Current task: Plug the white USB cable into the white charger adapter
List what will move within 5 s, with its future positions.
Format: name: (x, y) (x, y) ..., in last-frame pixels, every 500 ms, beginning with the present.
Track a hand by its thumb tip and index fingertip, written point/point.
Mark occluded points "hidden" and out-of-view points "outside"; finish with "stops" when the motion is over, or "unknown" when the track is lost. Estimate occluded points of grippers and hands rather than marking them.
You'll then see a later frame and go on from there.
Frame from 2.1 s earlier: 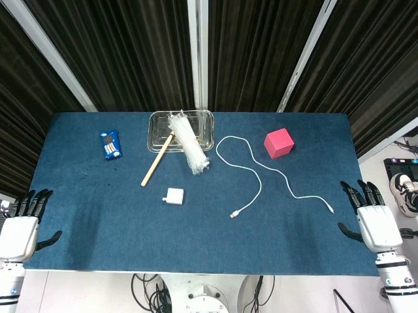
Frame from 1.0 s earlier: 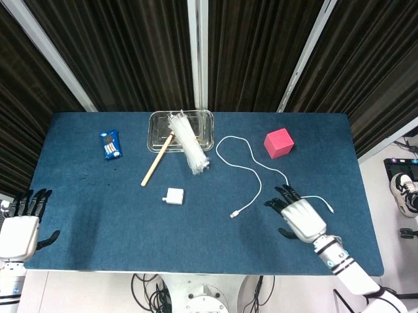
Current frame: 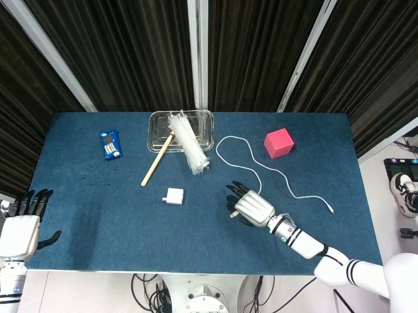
white USB cable: (262, 173) (262, 173) (262, 173) (262, 173) (262, 173) (265, 171) (268, 169) stops
left robot hand: (61, 231)/(53, 190) (62, 231)/(54, 190) (62, 232)/(54, 191) (62, 232)/(55, 191) (70, 226)/(67, 187) (107, 211)/(119, 173) (146, 207)/(166, 174) (161, 206)/(177, 179) (169, 208)/(182, 185) stops
right robot hand: (239, 217)/(229, 208) (237, 215)/(231, 208) (237, 215)/(232, 209) (237, 214)/(232, 209) (239, 212)/(234, 207) (249, 202)/(244, 196) (258, 194)/(253, 188) (263, 185)/(259, 178) (265, 185)/(261, 179) stops

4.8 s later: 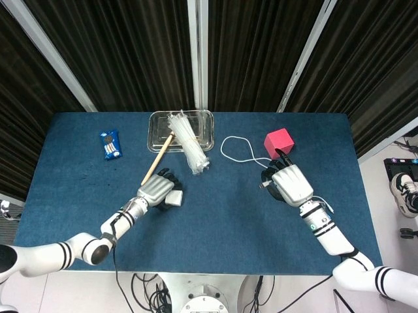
white charger adapter: (173, 198) (172, 199) (167, 197) (168, 194) (175, 192) (184, 191) (187, 191) (187, 188) stops
white USB cable: (270, 168) (270, 169) (267, 170) (261, 170) (257, 169) stops
left robot hand: (169, 207)/(181, 186) (168, 208)/(181, 187) (166, 207)/(172, 185) (171, 204)/(170, 181) (178, 203)/(176, 178) (183, 204)/(185, 177) (185, 204)/(189, 177) (186, 201)/(189, 175) stops
right robot hand: (266, 186)/(263, 180) (266, 188)/(262, 182) (253, 192)/(248, 185) (226, 192)/(221, 186) (209, 190)/(205, 184) (204, 188)/(200, 182) (203, 188)/(199, 182) (203, 187)/(199, 181) (202, 187)/(198, 181) (200, 188)/(197, 181) (205, 191)/(199, 177)

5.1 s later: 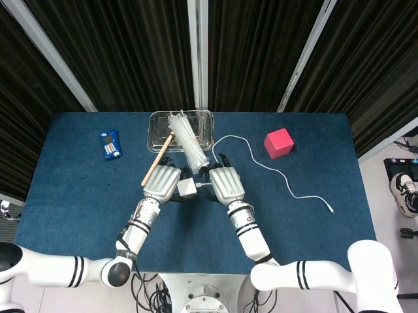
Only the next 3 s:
white charger adapter: (186, 188) (187, 188) (187, 190) (186, 190) (179, 191) (182, 198) (184, 202)
left robot hand: (185, 200)/(189, 173) (187, 200)/(190, 175) (187, 202)/(191, 175) (189, 202)/(191, 176) (185, 202)/(183, 176) (174, 205)/(180, 176) (117, 197)/(118, 166)
right robot hand: (206, 191)/(200, 176) (204, 189)/(203, 181) (204, 189)/(202, 182) (203, 190)/(201, 182) (218, 191)/(213, 167) (251, 188)/(247, 158) (296, 191)/(294, 158)

